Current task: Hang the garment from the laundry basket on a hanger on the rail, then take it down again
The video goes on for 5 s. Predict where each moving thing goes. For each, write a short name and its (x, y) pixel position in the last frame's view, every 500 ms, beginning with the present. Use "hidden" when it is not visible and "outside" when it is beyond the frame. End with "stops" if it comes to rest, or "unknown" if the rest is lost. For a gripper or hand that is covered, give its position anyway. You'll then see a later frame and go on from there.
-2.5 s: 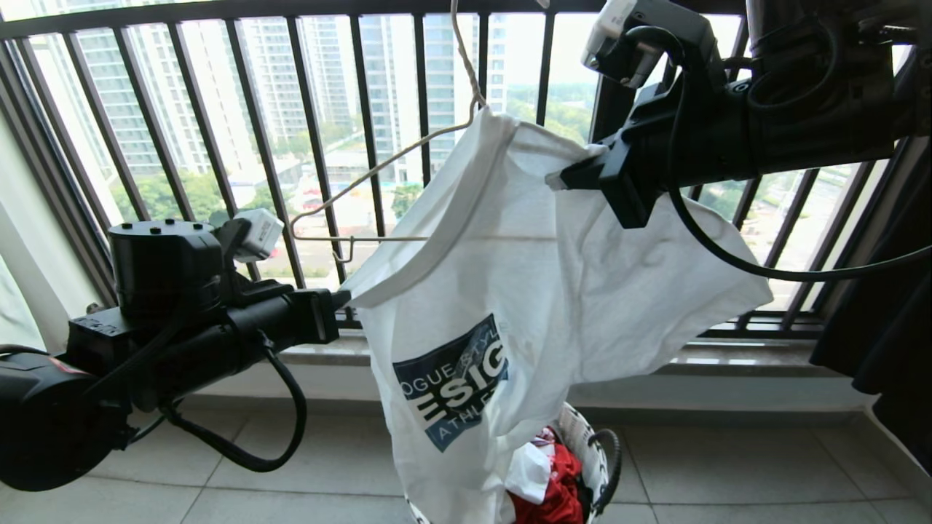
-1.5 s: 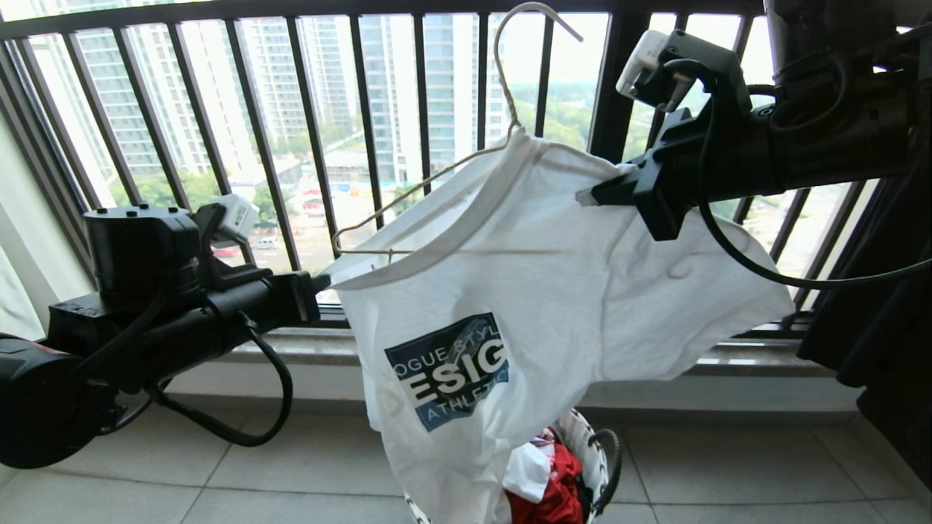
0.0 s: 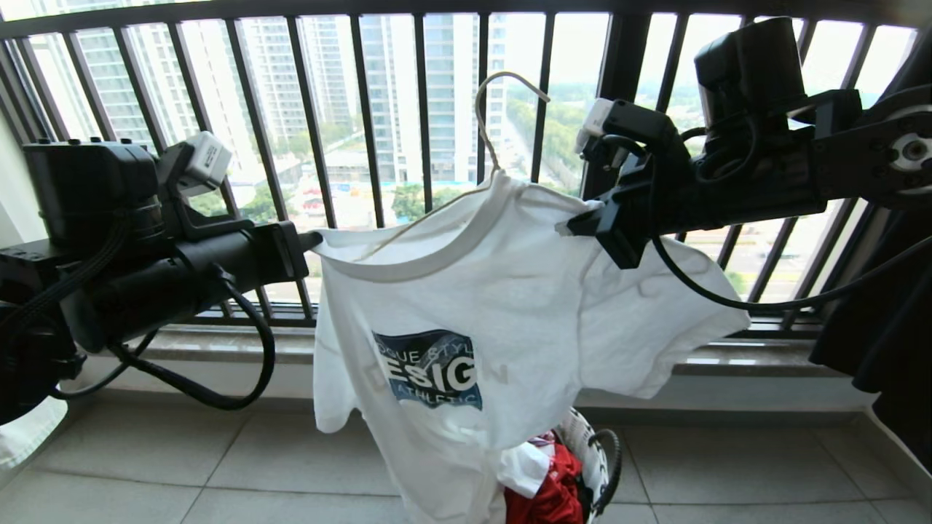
white printed T-shirt: (498, 335) (499, 340) (489, 342) (478, 343) (482, 348) (479, 343) (472, 335) (469, 332) (461, 328) (453, 321) (455, 323)
thin wire hanger: (498, 226) (495, 241) (480, 243) (464, 244) (467, 256) (472, 253) (479, 245) (467, 236) (462, 228) (455, 215) (451, 219)
robot's left gripper: (302, 240) (320, 215) (320, 198) (313, 185) (326, 178) (288, 180) (271, 165) (288, 155) (293, 139) (291, 134) (306, 120)
robot's right gripper: (581, 219) (577, 232) (563, 246) (546, 243) (545, 256) (560, 257) (560, 255) (546, 247) (540, 249) (529, 232) (520, 243)

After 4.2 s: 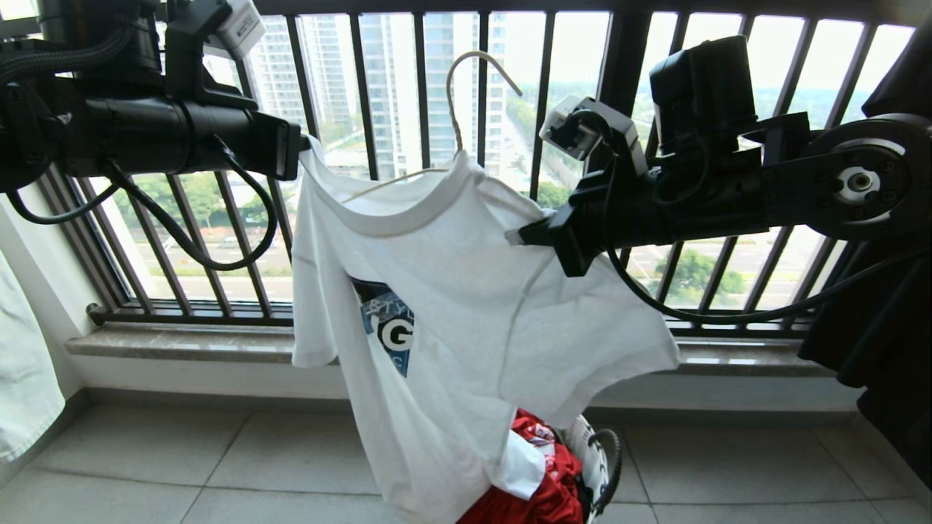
white printed T-shirt: (454, 319) (452, 322) (460, 323) (466, 323) (470, 320) (471, 314) (467, 306) (463, 299) (462, 296) (456, 293) (446, 303)
thin wire hanger: (459, 210) (453, 218) (450, 215) (453, 205) (453, 204) (452, 200) (451, 192) (450, 179) stops
robot's left gripper: (293, 139) (292, 121) (330, 129) (371, 143) (393, 134) (399, 129) (406, 118) (413, 110) (407, 100) (406, 97) (409, 105)
robot's right gripper: (532, 229) (524, 241) (517, 241) (516, 237) (517, 237) (516, 235) (512, 224) (510, 214) (508, 210) stops

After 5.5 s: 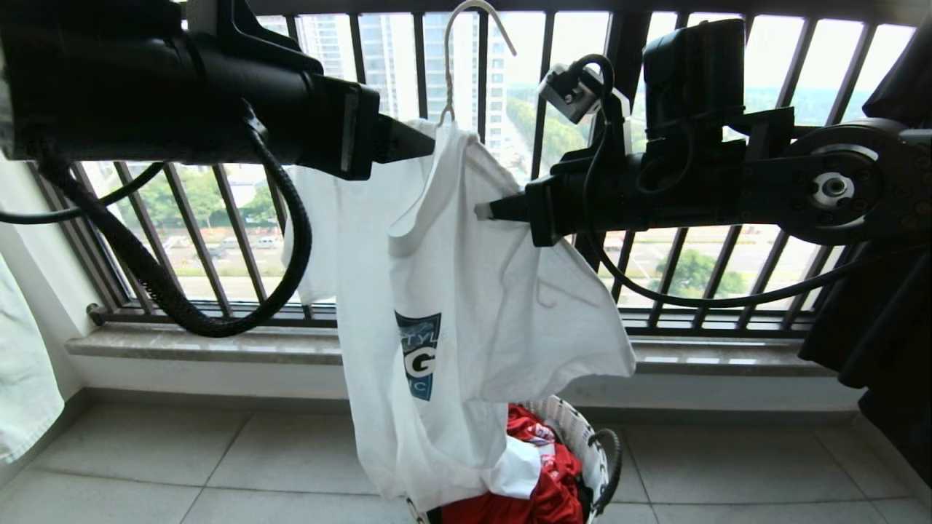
white printed T-shirt: (444, 301) (442, 299) (442, 305) (450, 319) (451, 323) (451, 331) (454, 344) (457, 350) (457, 351) (454, 347) (453, 344)
thin wire hanger: (444, 173) (444, 170) (445, 178) (451, 196) (453, 199) (450, 212) (450, 231) (455, 240) (456, 242) (454, 235) (453, 229)
robot's left gripper: (376, 127) (277, 118) (252, 118) (269, 119) (289, 151) (259, 157) (280, 187) (295, 183) (314, 192) (322, 203) (348, 195)
robot's right gripper: (503, 205) (503, 200) (506, 208) (513, 235) (520, 233) (524, 249) (527, 258) (536, 266) (537, 267) (536, 261) (536, 256)

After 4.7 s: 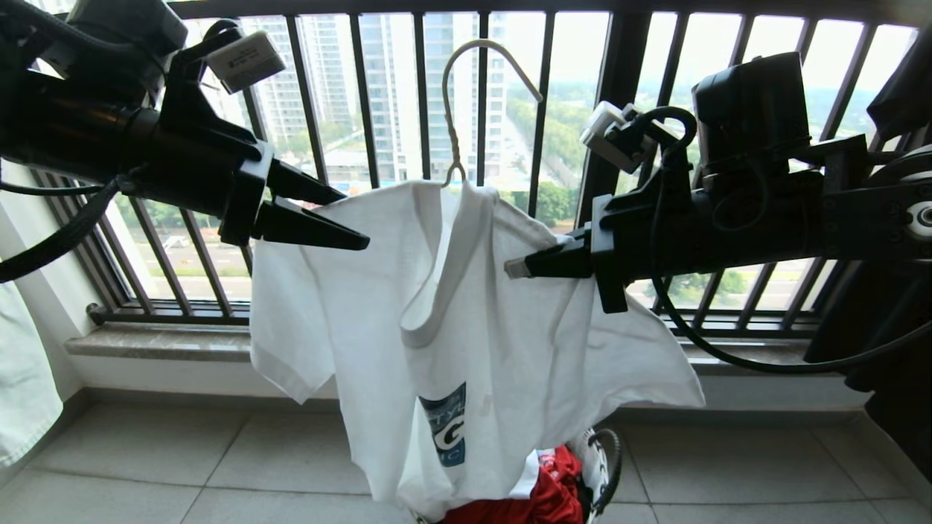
white printed T-shirt: (453, 345) (453, 343) (451, 342) (451, 340) (448, 338) (442, 336) (425, 336) (401, 351) (428, 366) (446, 361) (438, 358)
robot's left gripper: (332, 211) (350, 195) (361, 204) (365, 207) (368, 208) (366, 202) (363, 202) (362, 218) (376, 229) (385, 236) (378, 239)
robot's right gripper: (535, 258) (536, 255) (538, 251) (536, 251) (537, 249) (538, 246) (538, 242) (550, 228) (554, 229) (559, 220) (587, 183)

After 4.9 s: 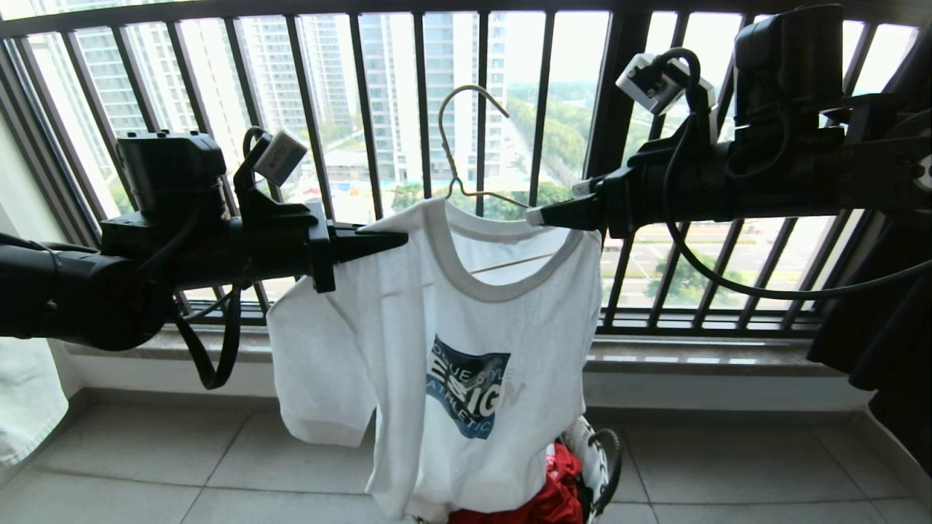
white printed T-shirt: (440, 357) (432, 362) (410, 366) (394, 359) (378, 356) (354, 360) (349, 361) (349, 361) (349, 361) (345, 359) (315, 357)
thin wire hanger: (451, 229) (439, 237) (418, 239) (396, 227) (385, 218) (366, 213) (362, 214) (362, 215) (364, 215) (359, 210) (323, 189)
robot's left gripper: (381, 235) (367, 242) (340, 250) (316, 232) (304, 225) (267, 228) (261, 223) (262, 224) (268, 228) (263, 223) (215, 208)
robot's right gripper: (576, 198) (630, 163) (667, 179) (665, 210) (662, 213) (674, 208) (669, 209) (663, 216) (663, 218) (665, 218) (677, 212)

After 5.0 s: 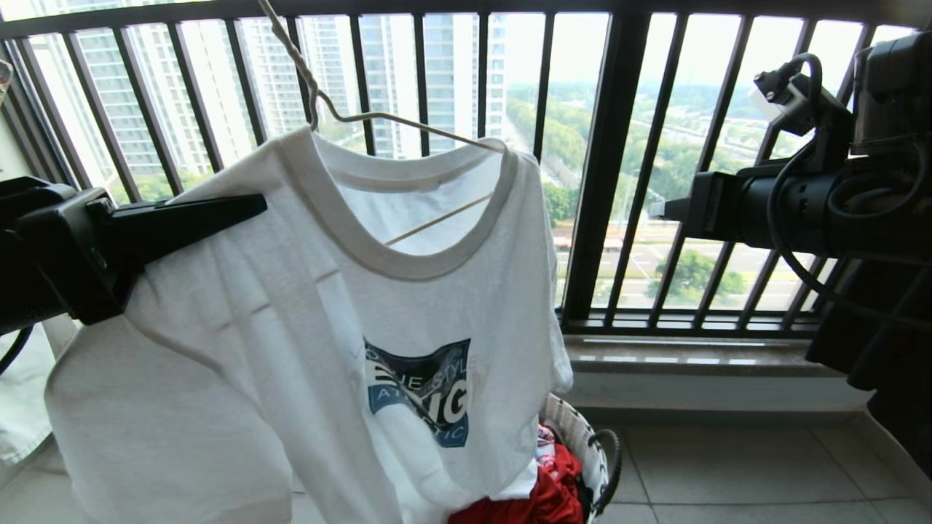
white printed T-shirt: (315, 357) (293, 358) (273, 358) (269, 358) (268, 361) (266, 364) (263, 366) (273, 376) (290, 391) (307, 406) (278, 396)
thin wire hanger: (323, 189) (299, 191) (274, 189) (270, 187) (271, 190) (272, 192) (271, 193) (283, 208) (303, 231) (322, 254) (276, 243)
robot's left gripper: (215, 208) (194, 207) (162, 212) (155, 211) (157, 211) (155, 211) (151, 211) (155, 232) (179, 265) (196, 282) (159, 273)
robot's right gripper: (677, 212) (682, 212) (684, 212) (685, 213) (686, 214) (686, 213) (686, 215) (685, 217) (684, 223) (679, 234) (679, 234)

